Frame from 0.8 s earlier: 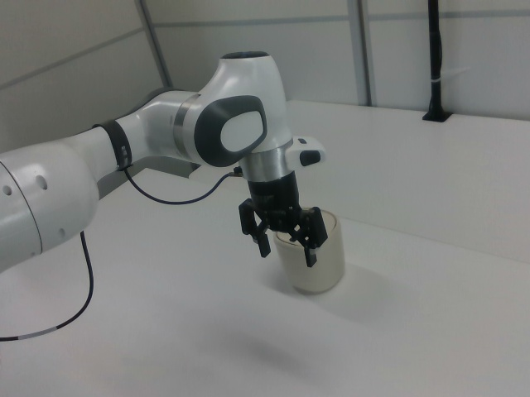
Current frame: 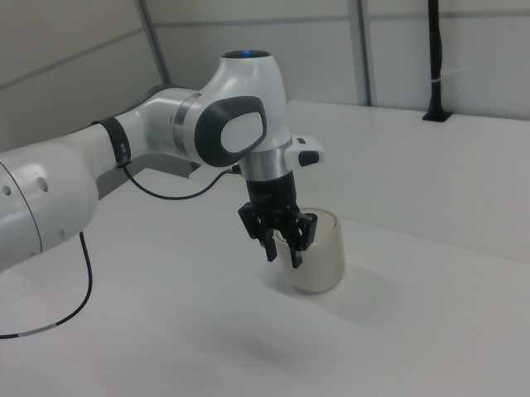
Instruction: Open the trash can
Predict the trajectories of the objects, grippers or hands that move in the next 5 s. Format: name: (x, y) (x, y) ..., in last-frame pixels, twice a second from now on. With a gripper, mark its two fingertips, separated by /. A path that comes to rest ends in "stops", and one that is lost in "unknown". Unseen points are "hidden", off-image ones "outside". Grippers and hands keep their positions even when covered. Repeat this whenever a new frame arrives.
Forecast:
cream trash can lid: (306, 227) (306, 227) (307, 225) (308, 222) (309, 215) (311, 199) stops
gripper: (300, 266)/(276, 260) (297, 236)/(295, 236) (304, 234)/(303, 234) (302, 233)/(302, 233) (304, 226)/(304, 226) (311, 242)/(293, 239) (317, 252)/(279, 245) (321, 250)/(277, 243) (314, 257)/(270, 249) (318, 259)/(274, 251) (318, 259)/(274, 251)

